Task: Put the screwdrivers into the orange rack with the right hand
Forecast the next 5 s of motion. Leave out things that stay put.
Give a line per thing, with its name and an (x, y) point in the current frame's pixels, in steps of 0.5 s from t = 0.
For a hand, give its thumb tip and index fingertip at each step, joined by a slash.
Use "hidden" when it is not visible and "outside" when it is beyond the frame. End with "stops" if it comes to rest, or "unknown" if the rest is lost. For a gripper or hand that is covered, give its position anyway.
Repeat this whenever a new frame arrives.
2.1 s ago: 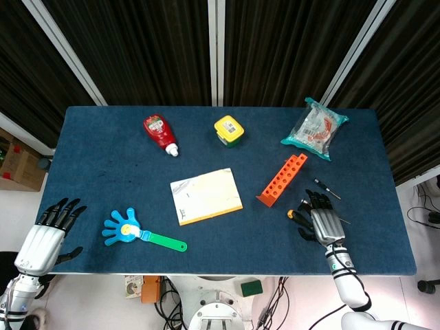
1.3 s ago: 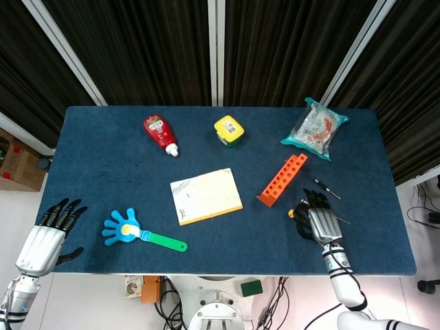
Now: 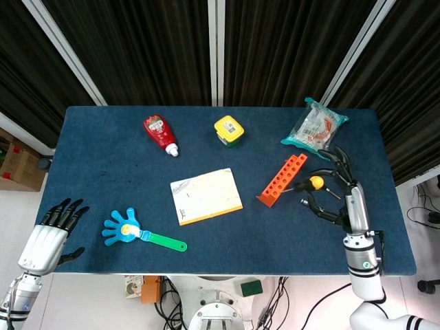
black screwdriver with orange cap: (307, 185) (303, 169) (297, 170) (299, 166) (297, 166) (295, 167) (296, 171) (289, 175) stops
right robot hand: (309, 195)/(311, 174) (306, 176)/(306, 157) (299, 175)/(299, 157) (301, 172)/(300, 155) (298, 172)/(298, 155) (296, 173)/(296, 155) (296, 177)/(297, 160) (294, 186)/(314, 142) (318, 178)/(340, 138) (341, 183)/(346, 161) (335, 191)/(338, 176)

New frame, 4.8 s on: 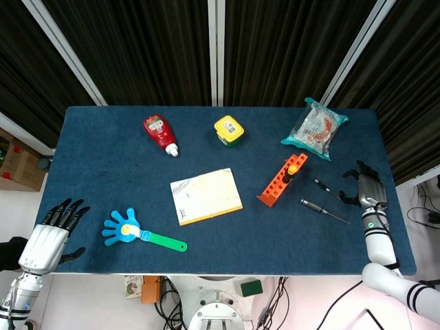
small black screwdriver: (326, 188) (326, 188) (326, 188) (326, 189) (325, 189) (327, 185) (331, 170) (318, 157) (304, 157) (301, 158) (300, 159)
right robot hand: (341, 192)/(344, 175) (326, 190)/(329, 177) (321, 189)/(322, 180) (319, 189)/(319, 181) (318, 188)/(318, 181) (320, 184)/(321, 177) (327, 167)/(328, 161) (316, 154)/(316, 148) (302, 155)/(303, 149) (300, 156)/(300, 150) (299, 157)/(300, 148)

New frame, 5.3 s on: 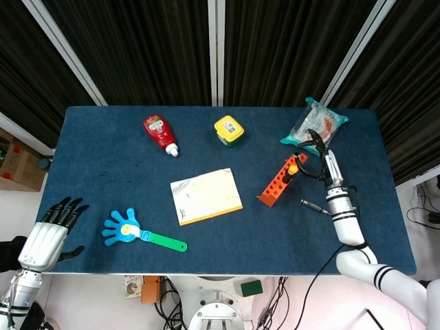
right robot hand: (297, 158)/(298, 146) (305, 165)/(324, 129) (316, 161)/(331, 124) (315, 149)/(313, 132) (305, 145)/(298, 135) (298, 148)/(290, 136) (295, 150)/(286, 138) (293, 151)/(284, 141) (295, 151)/(287, 145) (298, 154)/(292, 148) (306, 154)/(297, 144)

